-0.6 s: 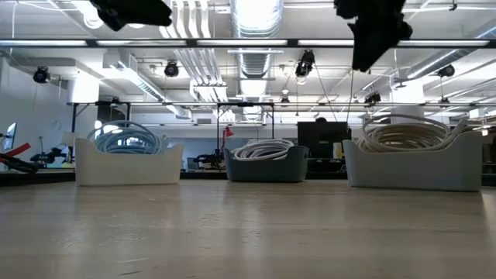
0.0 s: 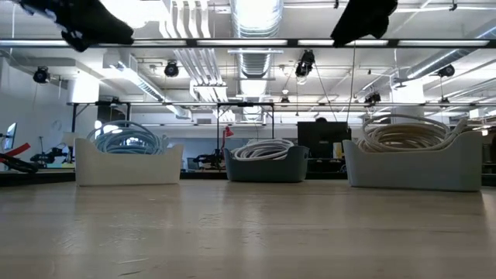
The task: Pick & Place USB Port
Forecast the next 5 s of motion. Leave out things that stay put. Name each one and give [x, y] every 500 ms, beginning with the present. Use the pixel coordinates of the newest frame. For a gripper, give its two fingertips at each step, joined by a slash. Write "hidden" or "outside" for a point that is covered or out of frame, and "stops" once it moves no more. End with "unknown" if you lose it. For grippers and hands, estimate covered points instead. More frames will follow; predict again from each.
robot's left gripper: [132, 35]/[132, 28] [108, 16]/[95, 6] [100, 21]/[86, 13] [114, 37]/[104, 30] [120, 43]/[113, 37] [121, 66]/[113, 61] [120, 71]/[113, 67] stops
robot's right gripper: [333, 42]/[335, 48] outside/[358, 9] [404, 7]/[390, 20] [424, 16]/[409, 27] [402, 53]/[394, 60] [392, 64]/[387, 69] stops

